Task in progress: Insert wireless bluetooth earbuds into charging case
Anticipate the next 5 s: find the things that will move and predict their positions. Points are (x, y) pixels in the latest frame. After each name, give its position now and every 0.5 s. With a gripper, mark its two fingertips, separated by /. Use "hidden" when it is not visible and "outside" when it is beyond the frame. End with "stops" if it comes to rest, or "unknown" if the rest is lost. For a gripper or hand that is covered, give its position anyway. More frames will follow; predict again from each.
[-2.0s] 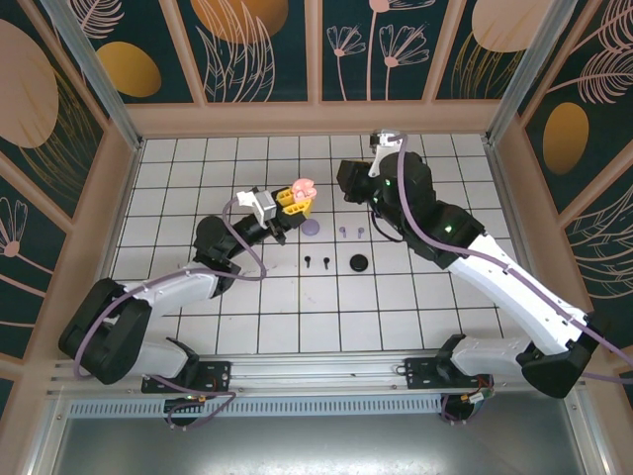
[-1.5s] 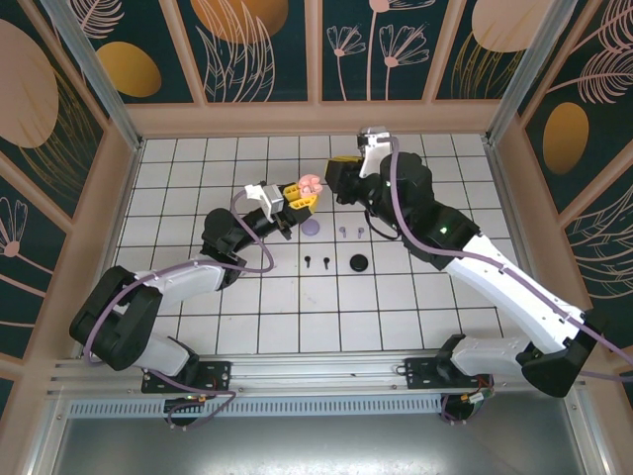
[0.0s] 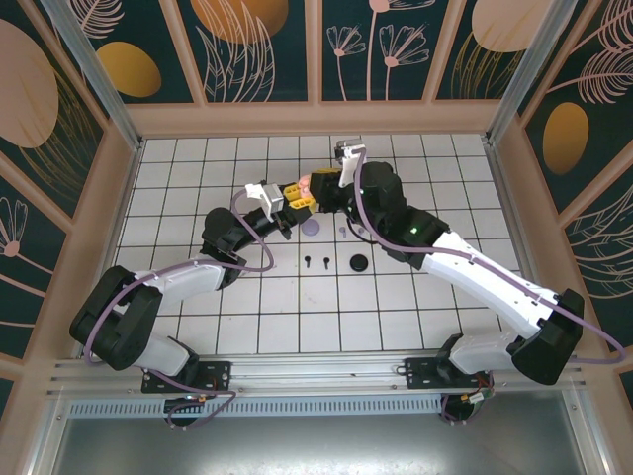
pink charging case: (310, 186) (312, 188) (312, 188) hidden (307, 187) (312, 193) (317, 203) (316, 202) (295, 205) hidden hidden
pink earbud: hidden hidden hidden hidden (312, 190) (318, 196) (322, 204) hidden hidden hidden hidden
robot's left gripper: (314, 189)/(317, 195) (315, 190)/(318, 196) (314, 190)/(318, 196) (313, 188)/(317, 194) (312, 189)/(315, 195) (315, 195)/(319, 202) (318, 201)/(321, 208) (319, 200)/(322, 206) (299, 206)/(303, 207) (287, 221)/(291, 220) (282, 225)/(287, 223)
robot's right gripper: (312, 173)/(317, 172) (313, 177)/(318, 176) (311, 181)/(318, 180) (308, 178)/(330, 176) (311, 165)/(337, 164) (329, 146)/(332, 146) (310, 175)/(311, 175) (362, 194)/(363, 194) (365, 227)/(380, 230) (365, 234)/(384, 238) (365, 234)/(387, 238)

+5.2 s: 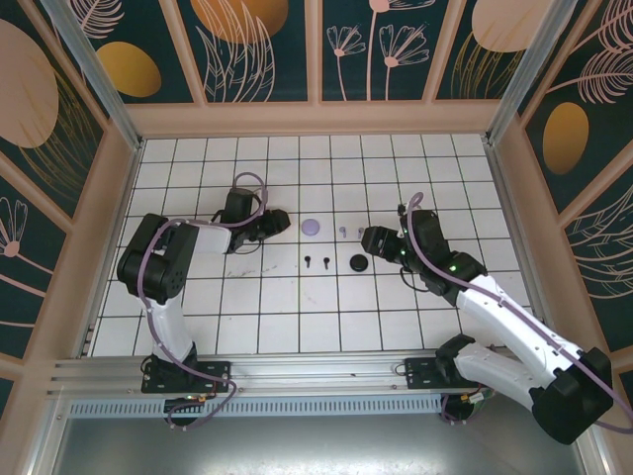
robot's left gripper: (280, 224)/(289, 219) (263, 221)/(275, 216) (247, 192)/(262, 188) (257, 178)/(270, 175) (258, 178)/(270, 175) (253, 179)/(265, 176) (254, 180)/(266, 176) (268, 199)/(277, 197) (301, 211)/(307, 214) (313, 210)/(318, 213) (322, 206)/(326, 209)
robot's right gripper: (366, 234)/(388, 238) (366, 239)/(390, 242) (362, 249)/(389, 251) (353, 251)/(380, 251) (343, 257)/(369, 254) (347, 261)/(368, 259) (350, 261)/(365, 259) (344, 242)/(359, 243) (332, 197)/(344, 205) (327, 190)/(336, 202) (325, 191)/(334, 202)

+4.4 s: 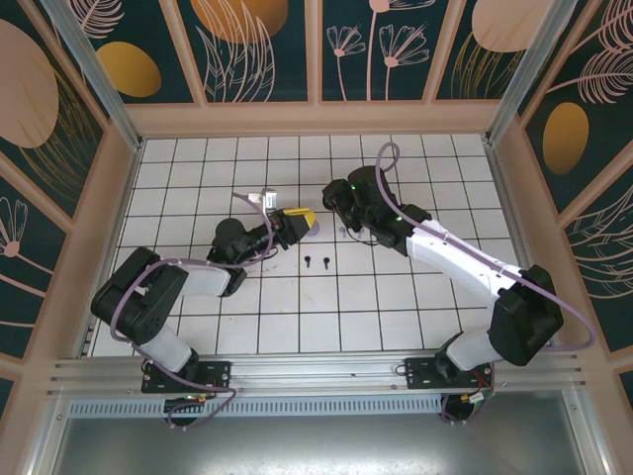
robot's left gripper: (311, 211)/(315, 214) (321, 206)/(325, 209) (324, 204)/(327, 207) (324, 203)/(327, 205) (323, 202)/(327, 204) (324, 202)/(326, 203) (324, 202)/(326, 203) (335, 211)/(336, 212) (339, 223)/(339, 225) stops
robot's right gripper: (328, 190)/(337, 201) (325, 191)/(334, 203) (322, 192)/(331, 204) (322, 191)/(331, 203) (320, 191)/(329, 203) (321, 191)/(330, 202) (342, 174)/(357, 195) (368, 216)/(388, 222) (353, 228)/(371, 224) (346, 221)/(363, 217) (353, 215)/(368, 213)

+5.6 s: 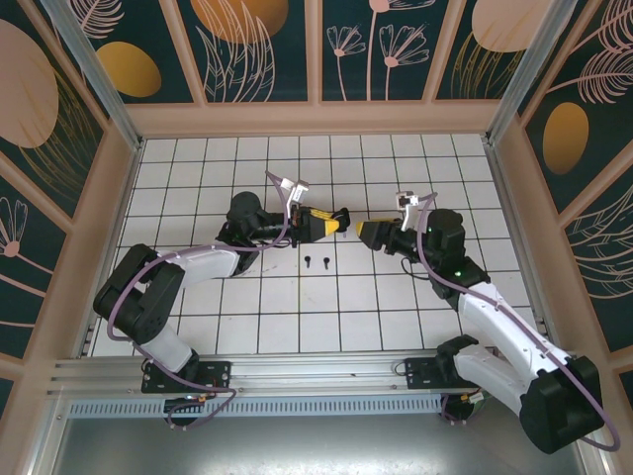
black charging case: (340, 221) (340, 220) (340, 220) (339, 219) (342, 216) (349, 216) (358, 227) (353, 235) (347, 238) (344, 238) (340, 238)
robot's left gripper: (338, 221)/(338, 223) (338, 221)/(339, 223) (338, 221)/(338, 223) (338, 220)/(338, 222) (337, 218)/(338, 220) (335, 217)/(339, 222) (338, 207)/(343, 219) (336, 235)/(338, 243) (338, 240)/(340, 247) stops
robot's right gripper: (357, 223)/(369, 220) (352, 224)/(360, 222) (348, 221)/(355, 219) (346, 218)/(352, 216) (346, 216)/(347, 216) (358, 216)/(358, 216) (368, 226)/(368, 226) (364, 232)/(364, 232) (349, 238)/(349, 238) stops

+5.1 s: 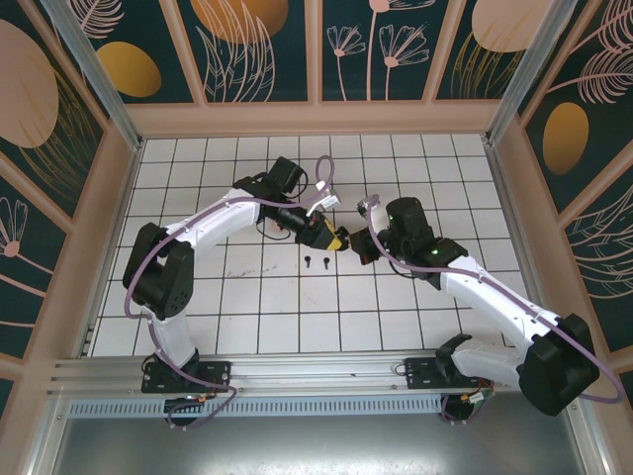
black charging case: (339, 238) (321, 222) (303, 205) (274, 188) (263, 187) (252, 186) (247, 186) (247, 186) (248, 187) (255, 186) (276, 196)
robot's left gripper: (340, 242)/(341, 245) (337, 242)/(338, 246) (302, 207)/(305, 210) (275, 191)/(279, 195) (265, 193)/(270, 196) (253, 190)/(258, 192) (248, 189)/(253, 191) (247, 190)/(253, 192) (247, 190)/(253, 192) (257, 188)/(262, 191) (275, 197)/(279, 202)
robot's right gripper: (349, 236)/(349, 236) (345, 228)/(361, 220) (352, 227)/(370, 223) (327, 241)/(346, 240) (310, 247)/(328, 246) (301, 254)/(316, 253) (302, 257)/(313, 256) (304, 257)/(311, 256) (304, 256)/(309, 256) (308, 224)/(312, 224) (322, 182)/(326, 181)

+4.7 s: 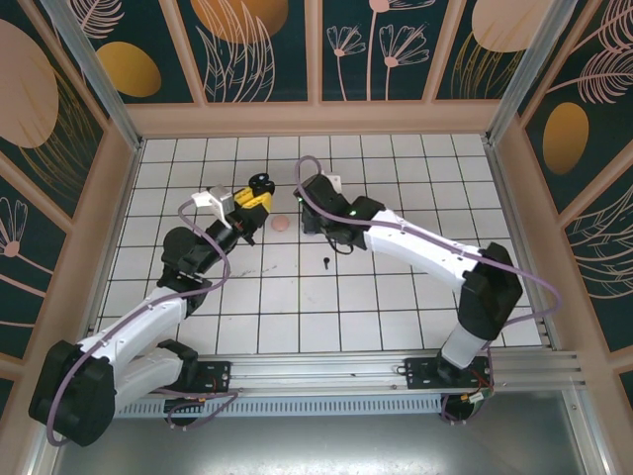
black charging case: (261, 186) (286, 203) (297, 210) (298, 211) (298, 211) (298, 211) (299, 211) (299, 210) (297, 209) (296, 208) (281, 205)
black earbud: hidden hidden hidden hidden hidden hidden hidden hidden hidden (301, 210) (286, 208)
robot's left gripper: (263, 189)/(267, 193) (284, 203)/(288, 209) (297, 212)/(301, 219) (299, 213)/(302, 219) (299, 212)/(302, 219) (299, 211)/(302, 218) (300, 212)/(303, 219) (300, 214)/(303, 220) (299, 210)/(303, 217) (297, 210)/(300, 217) (282, 208)/(286, 214)
robot's right gripper: (314, 212)/(318, 212) (323, 173)/(328, 173) (305, 175)/(310, 173) (296, 196)/(301, 193) (298, 198)/(302, 195) (295, 200)/(298, 198) (297, 201)/(300, 199) (293, 209)/(297, 207) (276, 204)/(306, 188) (351, 185)/(379, 186) (329, 249)/(353, 249)

